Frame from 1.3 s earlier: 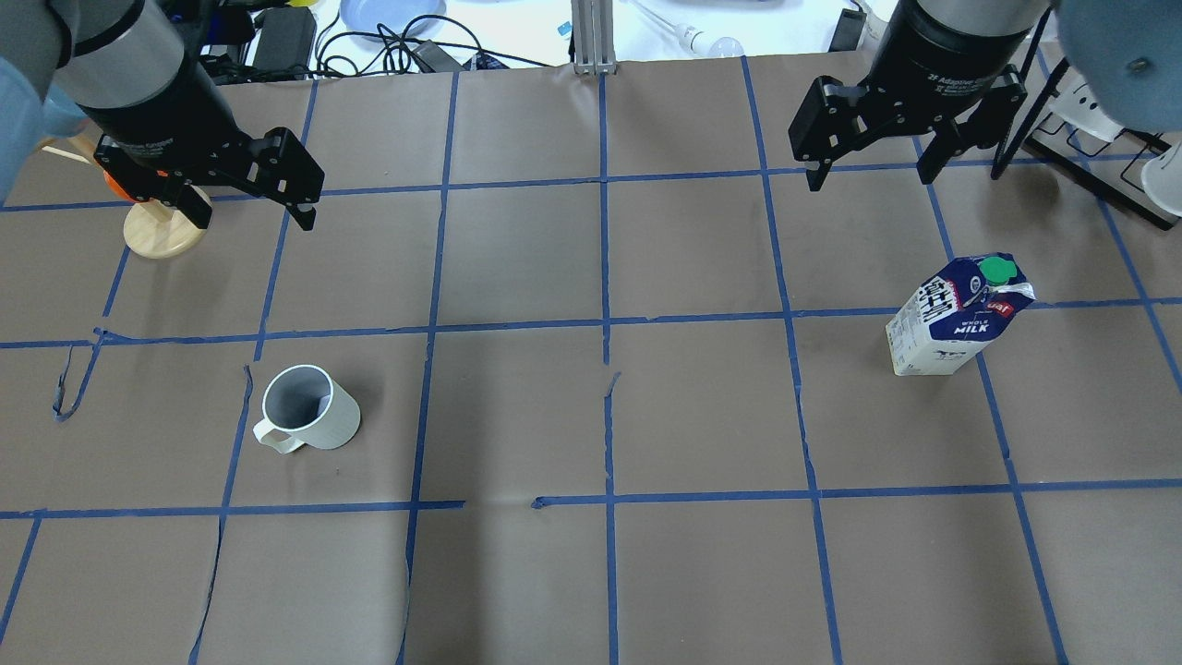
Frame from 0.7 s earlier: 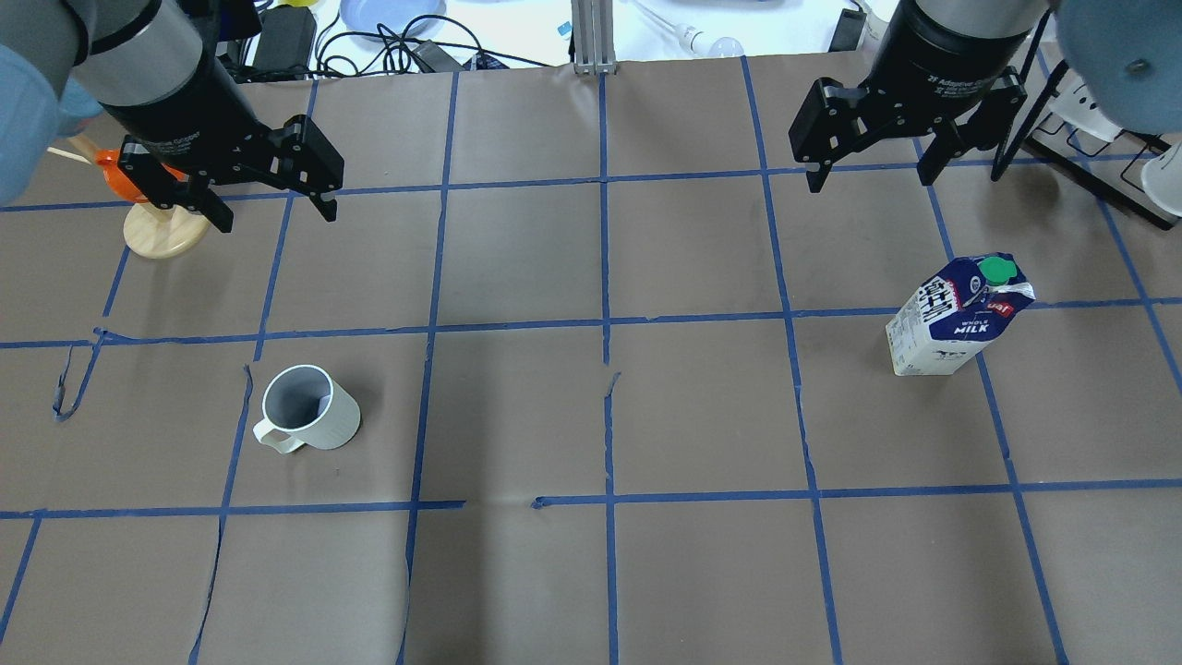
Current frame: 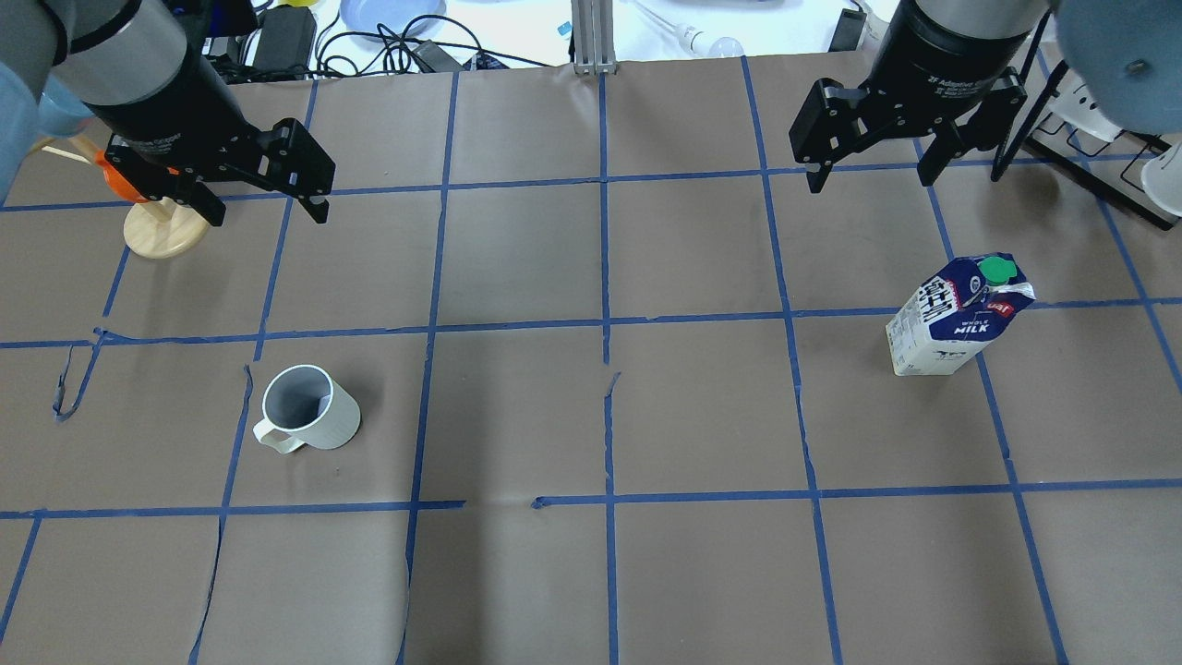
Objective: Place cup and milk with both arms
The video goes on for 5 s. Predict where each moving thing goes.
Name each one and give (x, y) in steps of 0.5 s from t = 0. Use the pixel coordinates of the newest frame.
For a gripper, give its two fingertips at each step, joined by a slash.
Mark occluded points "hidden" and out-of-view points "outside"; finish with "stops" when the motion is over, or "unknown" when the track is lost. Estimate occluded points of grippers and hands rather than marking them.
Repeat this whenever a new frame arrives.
white mug: (308, 408) (308, 408) (308, 408) (308, 408) (308, 408) (313, 407) (377, 379) (506, 345) (568, 352) (585, 360) (584, 362)
blue and white milk carton: (957, 316) (957, 316) (957, 316) (957, 316) (957, 316) (957, 316) (957, 316) (957, 316) (959, 312) (937, 301) (837, 303)
robot's left gripper: (225, 219)/(320, 215) (149, 240)/(237, 235) (143, 324)/(217, 321) (207, 386)/(273, 385) (227, 401)/(288, 399) (278, 415)/(292, 414) (353, 366)/(356, 366) (475, 348)/(478, 347) (542, 361)/(546, 360) (558, 368)/(562, 367) (505, 327)/(555, 317)
robot's right gripper: (816, 183)/(917, 177) (815, 184)/(917, 178) (815, 185)/(916, 179) (839, 176)/(939, 172) (927, 180)/(1016, 174) (933, 225)/(1011, 217) (932, 277)/(1007, 271) (943, 292)/(1009, 286) (958, 297)/(992, 294) (947, 277)/(975, 274) (818, 277)/(847, 273)

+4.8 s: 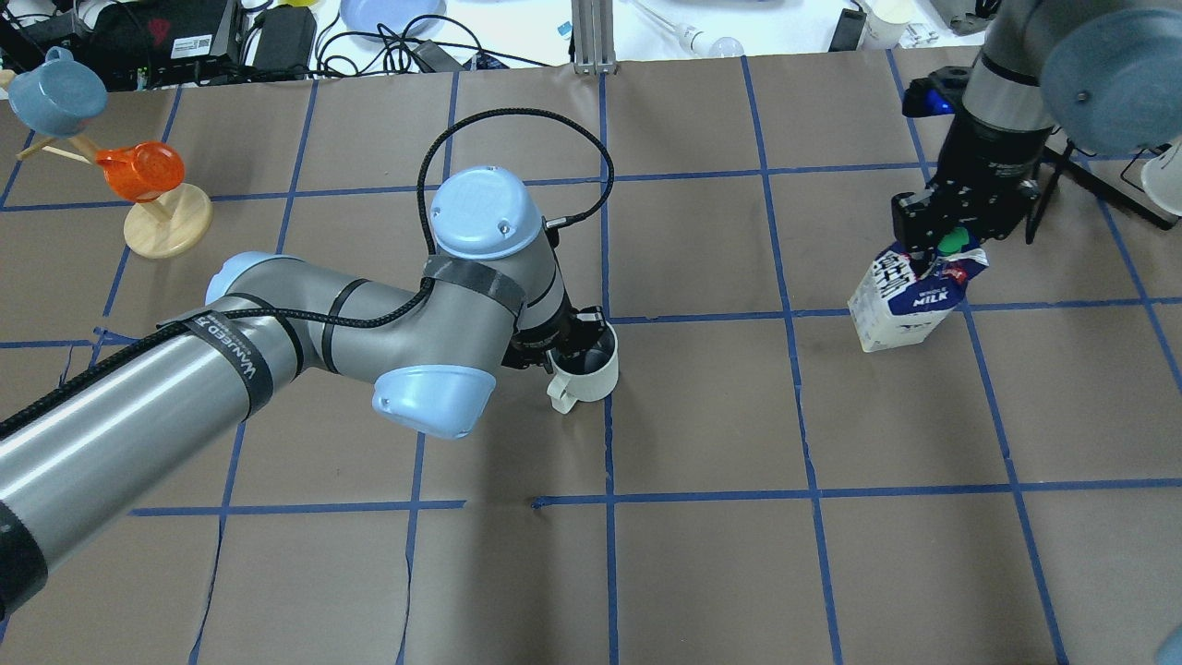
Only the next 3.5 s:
blue and white milk carton: (914, 292) (754, 317) (685, 333) (681, 334) stops
robot's left gripper: (542, 356)/(566, 350) (395, 264)/(474, 261) (254, 218)/(339, 228) (224, 213)/(309, 225) (223, 200)/(314, 198) (247, 196)/(338, 186) (264, 199)/(355, 188) (273, 197)/(364, 188)
robot's right gripper: (877, 270)/(906, 265) (742, 296)/(772, 293) (666, 320)/(694, 318) (658, 332)/(686, 330) (654, 327)/(696, 325) (665, 227)/(753, 219) (726, 187)/(822, 173) (794, 163)/(895, 151)

